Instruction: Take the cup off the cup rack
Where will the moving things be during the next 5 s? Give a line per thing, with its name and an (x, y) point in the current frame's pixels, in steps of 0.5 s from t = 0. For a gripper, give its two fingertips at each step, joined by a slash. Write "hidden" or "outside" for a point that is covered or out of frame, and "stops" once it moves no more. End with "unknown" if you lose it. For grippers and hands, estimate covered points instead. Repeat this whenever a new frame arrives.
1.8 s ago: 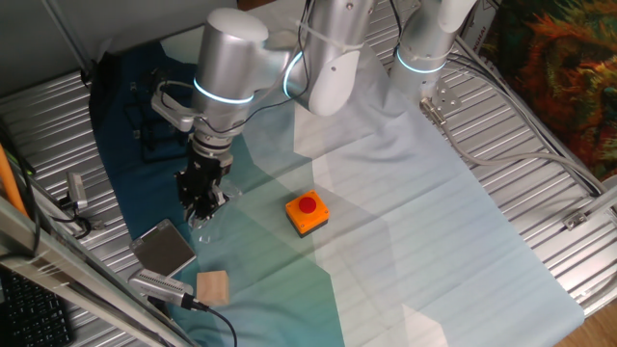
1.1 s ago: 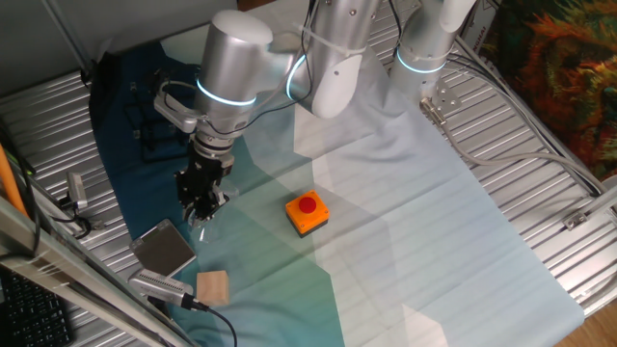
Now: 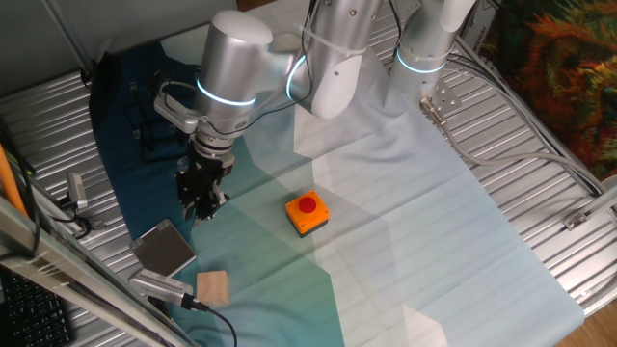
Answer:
gripper: (196, 225)/(189, 220) (198, 223)/(192, 218) (188, 216)/(180, 212) (177, 203)/(169, 200) (174, 199)/(166, 197) (169, 194)/(166, 193) (163, 181)/(163, 181) (166, 167)/(166, 167) (169, 165)/(160, 164) stops

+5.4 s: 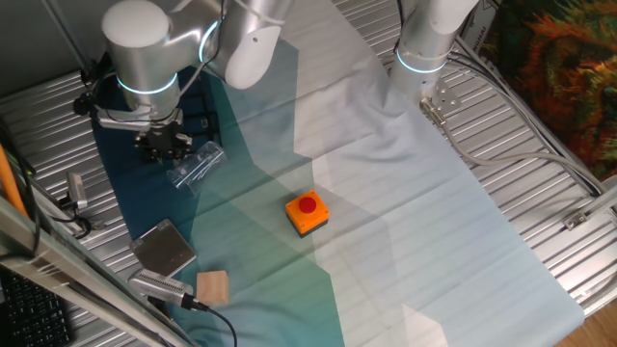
clear plastic cup: (197, 166) (198, 167) (202, 170) (205, 172) (208, 173) stops
gripper: (173, 165)/(165, 164) (177, 168)/(169, 167) (182, 173)/(175, 172) (188, 181)/(180, 179) (188, 183)/(180, 182) (188, 183)/(179, 183) stops

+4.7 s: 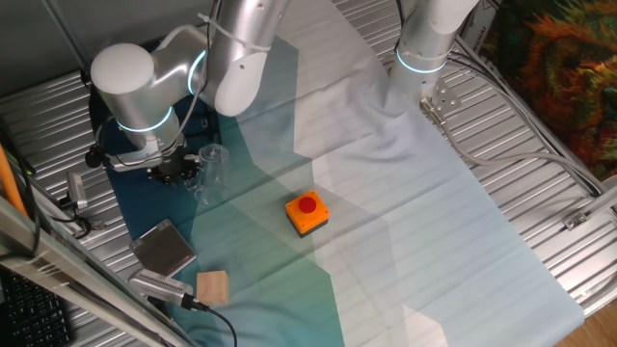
clear plastic cup: (211, 173) (212, 173) (212, 173) (211, 173) (211, 173) (210, 174) (208, 175) (206, 178) (207, 183) (209, 193) (223, 198)
gripper: (186, 184)/(178, 186) (189, 184)/(174, 188) (189, 184)/(177, 187) (187, 185)/(179, 187) (187, 185)/(179, 187) (186, 187)/(178, 189) (186, 187)/(181, 188) (186, 188)/(182, 189) (184, 191)/(180, 192) (187, 202)/(183, 202) (200, 200)/(196, 200)

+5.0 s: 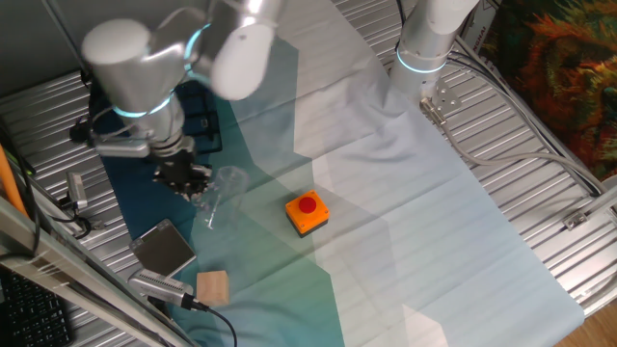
clear plastic cup: (223, 198) (232, 203) (230, 212) (226, 224) (224, 229) (220, 240) (219, 246) stops
gripper: (198, 199)/(194, 199) (207, 204)/(202, 203) (205, 211)/(201, 210) (202, 219)/(198, 218) (202, 222)/(197, 220) (198, 235)/(193, 234) stops

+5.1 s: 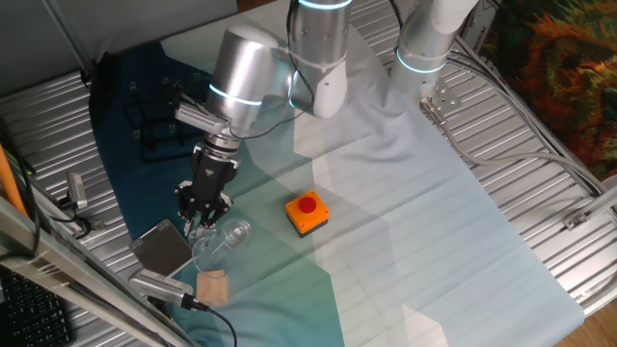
clear plastic cup: (220, 247) (219, 248) (219, 248) (219, 249) (219, 250) (219, 249) (219, 249) (218, 249) (221, 243) (224, 234) (218, 245)
gripper: (196, 239)/(191, 237) (195, 239)/(191, 237) (195, 240)/(190, 238) (196, 239)/(191, 237) (195, 239)/(191, 237) (196, 239)/(191, 237) (196, 239)/(191, 236) (195, 239)/(191, 236) (197, 233)/(192, 230) (202, 223)/(197, 221) (195, 235)/(191, 233)

